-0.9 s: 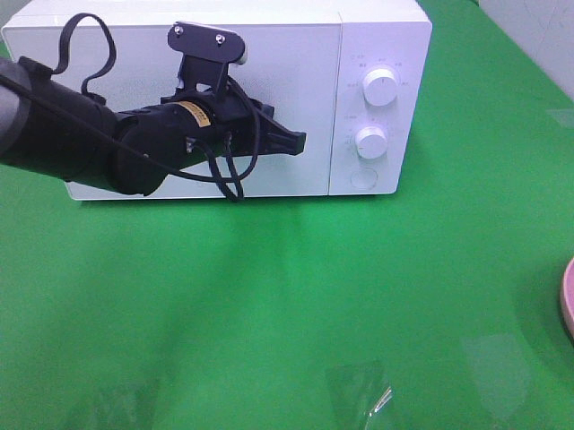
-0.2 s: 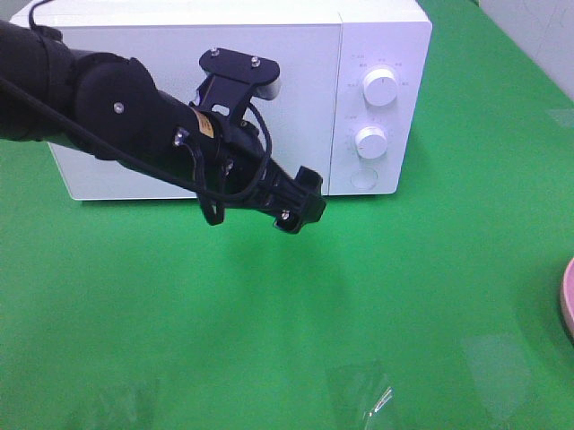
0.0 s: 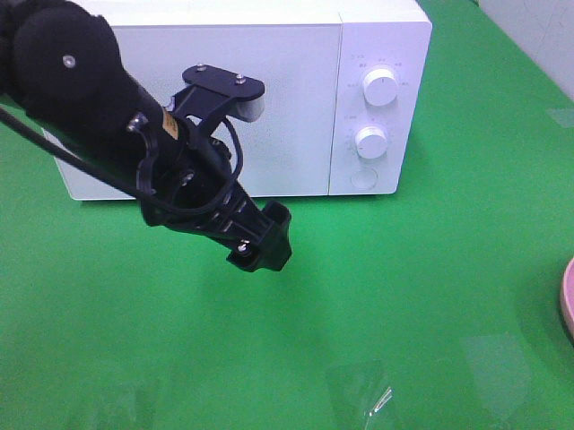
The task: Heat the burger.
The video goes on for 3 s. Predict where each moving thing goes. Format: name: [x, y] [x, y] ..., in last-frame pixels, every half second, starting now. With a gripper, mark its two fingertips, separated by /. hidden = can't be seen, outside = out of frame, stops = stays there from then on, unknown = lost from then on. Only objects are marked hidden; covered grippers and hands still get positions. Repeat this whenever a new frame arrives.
black robot gripper: [282, 267]/[205, 228] [142, 223]/[53, 201] outside outside outside outside outside

